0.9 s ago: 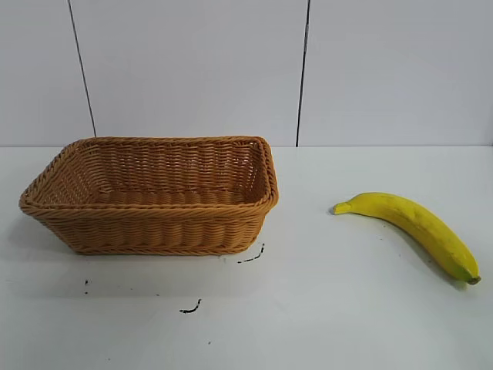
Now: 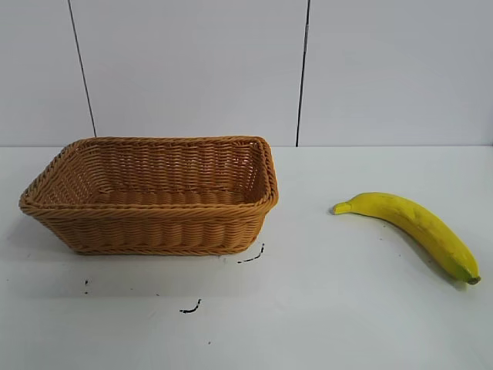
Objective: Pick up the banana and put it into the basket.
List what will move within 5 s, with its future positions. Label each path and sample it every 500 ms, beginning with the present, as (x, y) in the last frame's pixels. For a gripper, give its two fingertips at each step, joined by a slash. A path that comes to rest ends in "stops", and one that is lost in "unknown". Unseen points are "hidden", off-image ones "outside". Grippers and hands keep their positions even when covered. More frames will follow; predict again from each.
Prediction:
yellow banana: (418, 224) (418, 224) (418, 224) (418, 224) (418, 224) (418, 224) (417, 224) (409, 157) (347, 89) (208, 89) (161, 142)
black robot gripper: outside outside outside (433, 162)/(480, 139) (401, 214)/(455, 189) (392, 234)/(445, 211) (397, 241)/(435, 223) (402, 169)/(426, 154) (343, 103)/(365, 87) (210, 105)/(223, 89) (156, 158)/(170, 143)

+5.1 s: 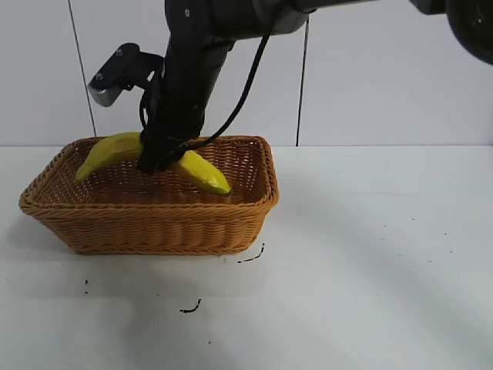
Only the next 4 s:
yellow banana: (155, 157) (155, 176) (170, 195) stops
black robot gripper: (148, 174)/(163, 160) (148, 187)/(165, 172) (178, 150)/(212, 128) (251, 108)/(309, 91) (354, 112)/(417, 105) (401, 110)/(473, 105) (473, 115)/(491, 110) outside outside

